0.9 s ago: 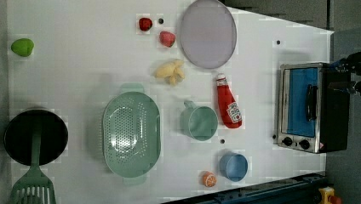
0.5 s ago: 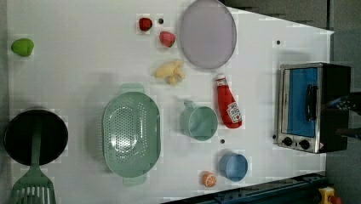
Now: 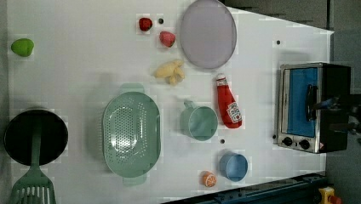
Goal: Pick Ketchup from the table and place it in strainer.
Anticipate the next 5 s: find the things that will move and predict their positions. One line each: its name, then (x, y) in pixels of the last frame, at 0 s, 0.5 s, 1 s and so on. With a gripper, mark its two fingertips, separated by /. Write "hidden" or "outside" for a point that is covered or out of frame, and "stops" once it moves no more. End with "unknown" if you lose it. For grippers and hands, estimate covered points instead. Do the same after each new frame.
red ketchup bottle: (228, 103) (228, 103) (228, 103) (228, 103) (227, 101) (227, 96) (249, 92) (277, 85) (257, 88) (192, 116) (147, 130)
black two-finger gripper: (312, 107)/(329, 127) (280, 112)/(292, 123) (249, 117)/(256, 118) (234, 115)/(236, 116) (223, 114)/(222, 115) (222, 111)/(219, 112) (242, 107)/(240, 108) (268, 103)/(271, 104) (245, 110)/(253, 112) (180, 137)/(182, 139) (134, 150)/(133, 152)

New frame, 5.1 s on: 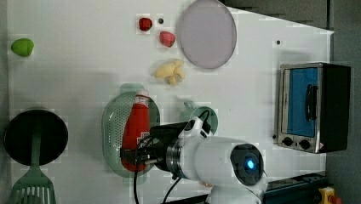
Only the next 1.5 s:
red ketchup bottle: (136, 133) (129, 137) stops
black two-finger gripper: (124, 153)/(121, 156) (129, 142)/(131, 144) (185, 88)/(193, 91) (297, 62)/(311, 87)

